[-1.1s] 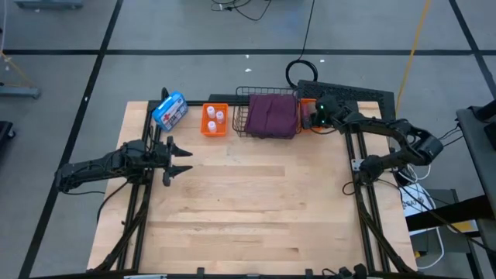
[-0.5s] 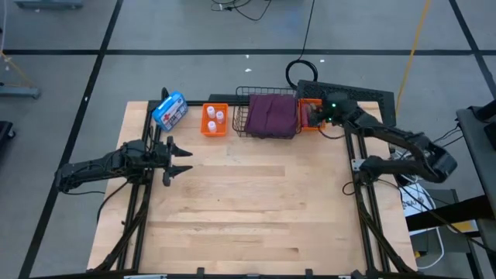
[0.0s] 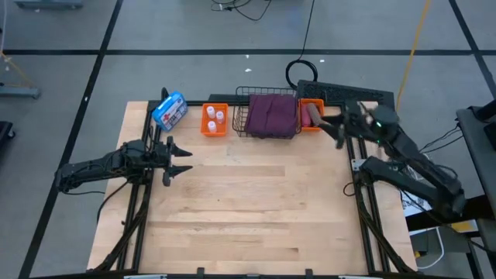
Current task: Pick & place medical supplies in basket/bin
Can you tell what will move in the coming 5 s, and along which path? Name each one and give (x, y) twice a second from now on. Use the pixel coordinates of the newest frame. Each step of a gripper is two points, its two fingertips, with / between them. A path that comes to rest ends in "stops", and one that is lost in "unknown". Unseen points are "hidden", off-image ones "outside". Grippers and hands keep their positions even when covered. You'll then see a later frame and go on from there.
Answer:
robot's right gripper: (318, 121)/(321, 116) (322, 139)/(323, 132) (311, 151)/(313, 142) stops

